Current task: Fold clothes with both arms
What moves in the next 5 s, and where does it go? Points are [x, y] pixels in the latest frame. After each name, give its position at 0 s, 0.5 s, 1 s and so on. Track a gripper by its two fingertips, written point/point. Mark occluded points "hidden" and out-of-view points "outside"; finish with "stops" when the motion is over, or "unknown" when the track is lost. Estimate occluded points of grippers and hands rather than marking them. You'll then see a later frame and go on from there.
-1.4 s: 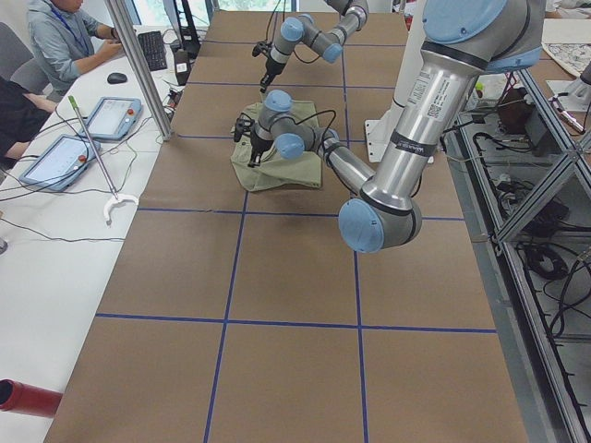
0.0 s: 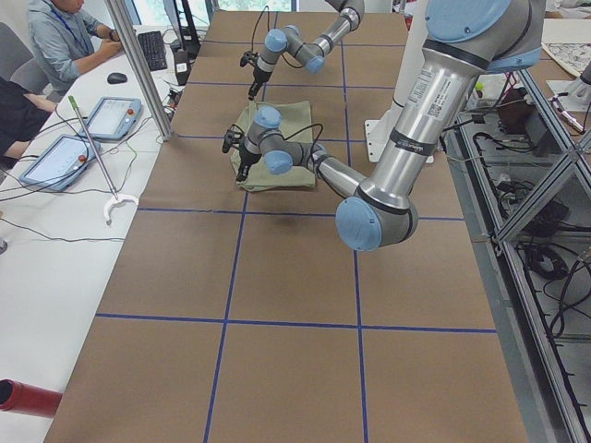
olive green shirt: [273, 148] [273, 148] [273, 148] [273, 148] [273, 148] [273, 148] [272, 148] [263, 156] [252, 164] [242, 173] [242, 173]
robot's left gripper: [239, 180]/[241, 173] [260, 178]/[266, 159] [297, 189]/[301, 170] [309, 190]/[311, 174] [311, 189]/[312, 179] [312, 186]/[313, 182] [307, 187]/[308, 186] [255, 208]/[256, 207] [194, 206]/[194, 206] [178, 205]/[181, 201] [183, 204]/[197, 189]
robot's right gripper: [251, 100]/[254, 96] [253, 94]/[257, 84] [255, 91]/[258, 81] [255, 91]/[258, 81] [255, 91]/[258, 81] [255, 91]/[258, 81] [255, 91]/[258, 81] [255, 92]/[259, 81] [256, 92]/[259, 82] [259, 97]/[261, 87] [248, 120]/[255, 110]

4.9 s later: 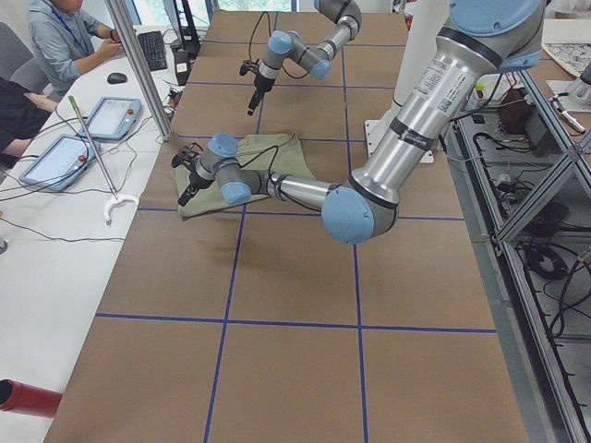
olive green shirt: [242, 173] [242, 173] [242, 173] [242, 173] [244, 170] [253, 160] [263, 150] [269, 144] stops
robot's right gripper: [251, 115]/[256, 105] [246, 135]/[252, 127] [251, 139]/[256, 131] [254, 140]/[257, 134] [254, 138]/[256, 136] [261, 128]/[261, 128] [288, 112]/[288, 112] [293, 111]/[294, 108] [294, 116]/[295, 103] [307, 124]/[303, 110] [319, 130]/[314, 115]

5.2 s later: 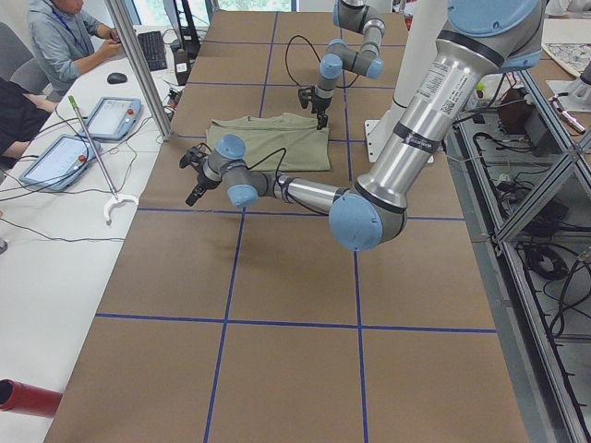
robot's right gripper: [319, 130]/[314, 115] [316, 126]/[312, 112] [313, 120]/[312, 118] [313, 118]/[313, 118] [312, 123]/[313, 118] [306, 123]/[307, 114] [301, 120]/[301, 108] [299, 126]/[297, 111] [299, 128]/[295, 112] [294, 121]/[290, 105] [285, 107]/[282, 91]

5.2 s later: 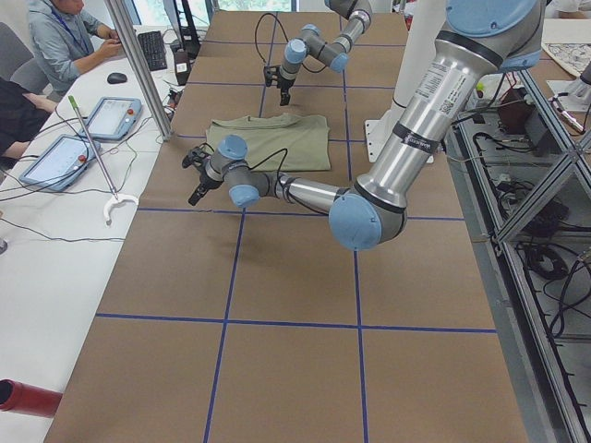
robot's right gripper: [283, 106]/[280, 90] [287, 123]/[284, 107] [293, 130]/[290, 119] [291, 126]/[290, 124] [292, 118]/[292, 118] [294, 115]/[293, 110] [282, 112]/[281, 98] [261, 118]/[260, 102] [253, 121]/[251, 106] [253, 122]/[252, 106] [246, 108]/[245, 92]

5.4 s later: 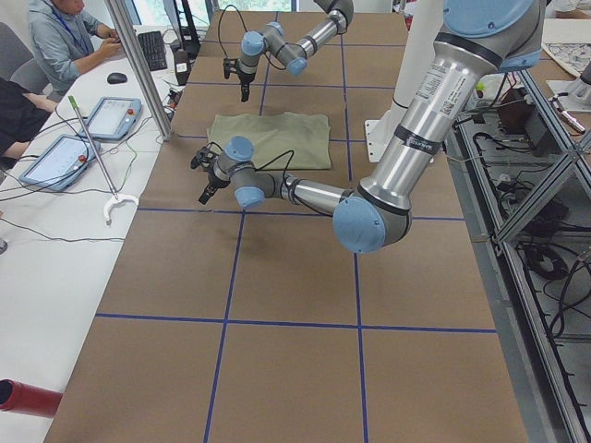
robot's left gripper: [203, 202]/[216, 185] [233, 180]/[241, 160] [285, 158]/[286, 135] [314, 158]/[309, 138] [322, 165]/[316, 146] [328, 167]/[323, 148] [327, 166]/[322, 148] [326, 166]/[322, 148] [327, 169]/[322, 151] [328, 168]/[324, 152] [326, 161]/[325, 158]
robot's right gripper: [244, 102]/[244, 86] [264, 101]/[265, 90] [292, 102]/[296, 98] [301, 101]/[308, 100] [303, 99]/[310, 99] [303, 99]/[310, 100] [304, 100]/[311, 100] stops

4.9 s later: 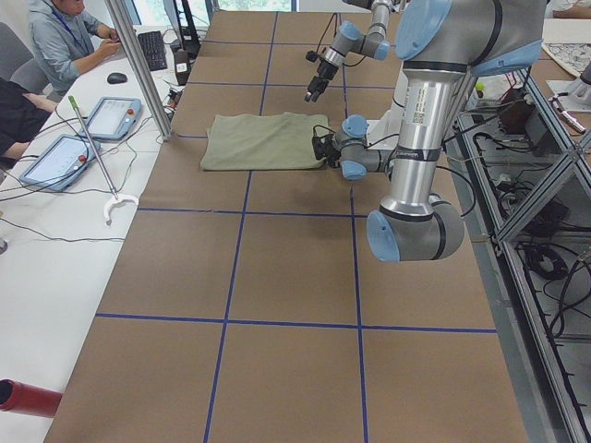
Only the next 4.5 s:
olive green shirt: [268, 142] [267, 142] [267, 142] [267, 142] [267, 142] [267, 142] [266, 142] [272, 141] [281, 139] [290, 137]
robot's left gripper: [326, 162]/[325, 157] [325, 160]/[325, 158] [324, 157]/[324, 156] [324, 156]/[324, 155] [324, 156]/[324, 155] [324, 156]/[324, 154] [325, 156]/[324, 155] [325, 152]/[325, 151] [336, 124]/[335, 122] [336, 112]/[336, 111]
robot's right gripper: [306, 102]/[313, 102] [306, 108]/[314, 107] [312, 119]/[321, 116] [317, 125]/[326, 121] [316, 127]/[325, 124] [312, 130]/[321, 127] [314, 130]/[315, 129] [314, 125]/[315, 125] [324, 105]/[325, 105] [328, 95]/[329, 94]

